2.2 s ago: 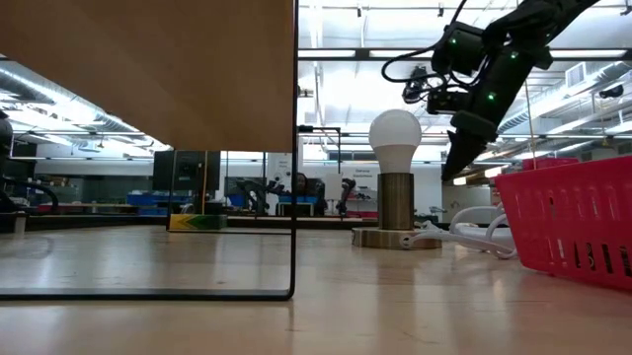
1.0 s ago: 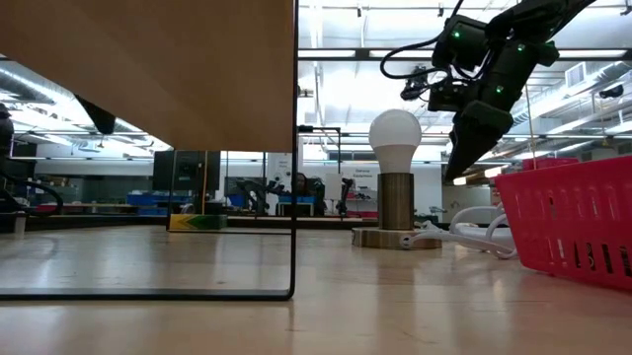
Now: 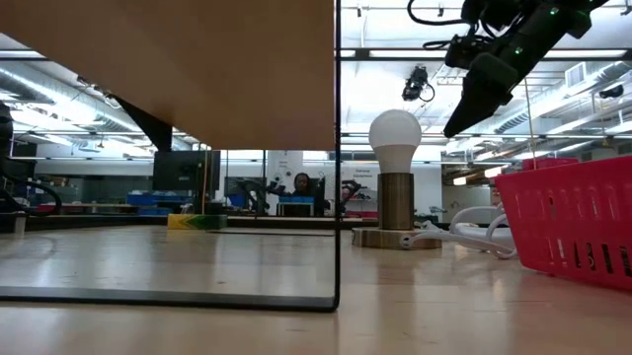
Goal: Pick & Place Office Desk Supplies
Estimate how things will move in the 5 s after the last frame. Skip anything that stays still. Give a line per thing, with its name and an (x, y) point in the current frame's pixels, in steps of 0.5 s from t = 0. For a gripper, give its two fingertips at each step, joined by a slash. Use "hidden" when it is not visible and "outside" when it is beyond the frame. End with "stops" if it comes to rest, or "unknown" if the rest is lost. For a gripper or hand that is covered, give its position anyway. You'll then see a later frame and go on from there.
wooden shelf with black metal frame: (217, 108) (244, 108) (262, 108) stops
brass lamp with white bulb: (396, 184) (396, 184) (413, 184) stops
yellow and green crayon box: (196, 222) (196, 222) (196, 222) (196, 222) (196, 222) (196, 222) (196, 221) (193, 216) (186, 200) (176, 177) hidden
robot's left gripper: (165, 155)/(165, 155) (197, 153)/(197, 153) (225, 142)/(225, 142) (176, 172)/(176, 172) (181, 202)/(179, 205) (191, 200)/(187, 207) (176, 221)/(170, 230) (162, 228)/(161, 229) (165, 199)/(164, 200) (155, 167)/(154, 168) (190, 106)/(190, 107)
robot's right gripper: (445, 132)/(445, 135) (444, 132)/(445, 135) (444, 132)/(445, 135) (445, 132)/(444, 135) (444, 131)/(442, 133) (444, 131)/(442, 133) (443, 130)/(441, 132) (442, 129)/(440, 131) (440, 126)/(438, 128) (436, 122)/(434, 124) (434, 122)/(433, 124)

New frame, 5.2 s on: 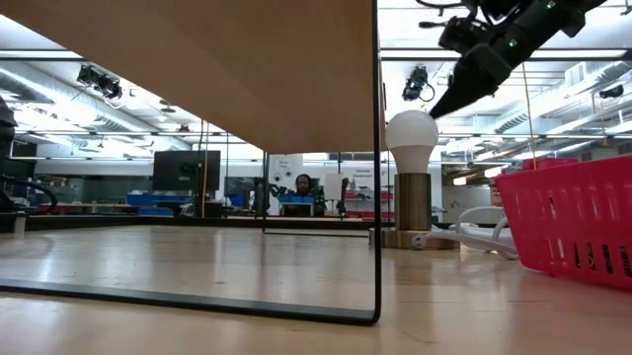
yellow and green crayon box: hidden hidden hidden hidden hidden hidden hidden hidden (394, 5) (478, 20) (563, 35)
robot's left gripper: (200, 90)/(200, 90) (224, 70)/(223, 70) (257, 39)/(256, 39) (276, 27)/(275, 27) (287, 17)/(286, 17) (290, 16)/(288, 16) (299, 10)/(298, 10) outside outside outside (195, 18)/(182, 5)
robot's right gripper: (429, 117)/(428, 119) (415, 69)/(410, 58) (403, 66)/(399, 44) (386, 50)/(387, 21) (355, 15)/outside (338, 17)/outside (338, 11)/outside (348, 3)/outside outside outside outside

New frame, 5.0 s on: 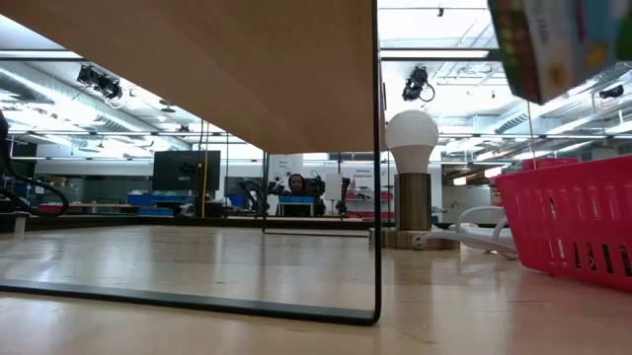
yellow and green crayon box: (563, 35) (626, 143) (607, 179) (602, 188) (596, 197) (592, 211) (593, 215) (597, 223) stops

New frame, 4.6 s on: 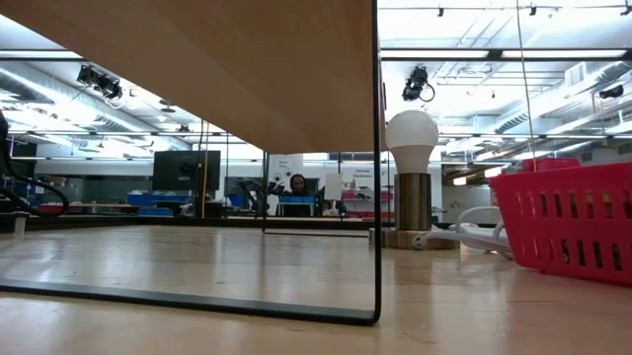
yellow and green crayon box: (597, 227) (600, 224) (606, 227) (611, 230) stops
red plastic basket: (578, 222) (582, 219) (587, 221) (593, 223) stops
robot's left gripper: (189, 16)/(171, 1) (188, 15)/outside (188, 15)/(169, 0) (188, 15)/(169, 1) (169, 27)/(144, 5) outside outside outside outside outside outside
robot's right gripper: outside outside outside outside (630, 124)/(630, 124) (539, 99)/(539, 99) (534, 96)/(534, 96) (543, 87)/(543, 87) (550, 78)/(550, 78) (543, 73)/(543, 73) (538, 69)/(538, 69)

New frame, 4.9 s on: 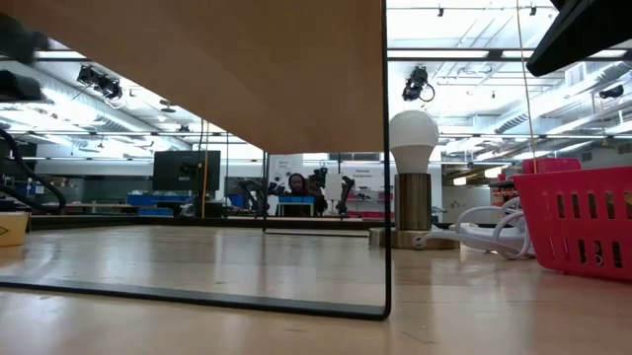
wooden shelf with black metal frame: (266, 109) (266, 109) (266, 109) (266, 109) (266, 109) (266, 109) (266, 109) (266, 109) (266, 109) (279, 113) (284, 114)
robot's right gripper: (538, 70)/(538, 70) (538, 69)/(538, 69) (540, 69)/(540, 69) (543, 66)/(543, 66) (545, 56)/(545, 56) (544, 56)/(544, 56) (546, 57)/(546, 57) stops

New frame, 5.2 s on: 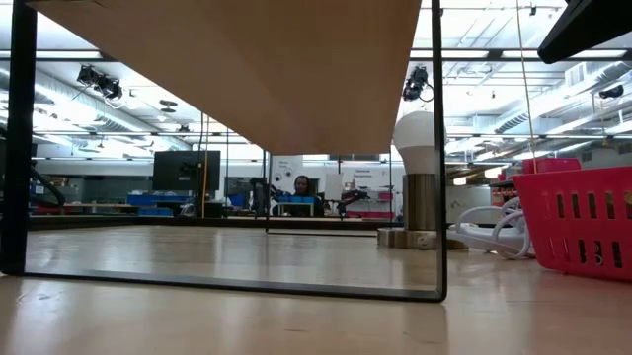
yellow and green crayon box: hidden hidden hidden hidden (6, 228) (5, 229) (2, 233) hidden hidden (1, 138) (20, 73)
robot's right gripper: (550, 55)/(550, 55) (550, 55)/(550, 55) (550, 55)/(550, 55) (550, 55)/(550, 55) (552, 56)/(552, 56) (596, 67)/(588, 69) outside outside outside outside (484, 71)/(481, 72)

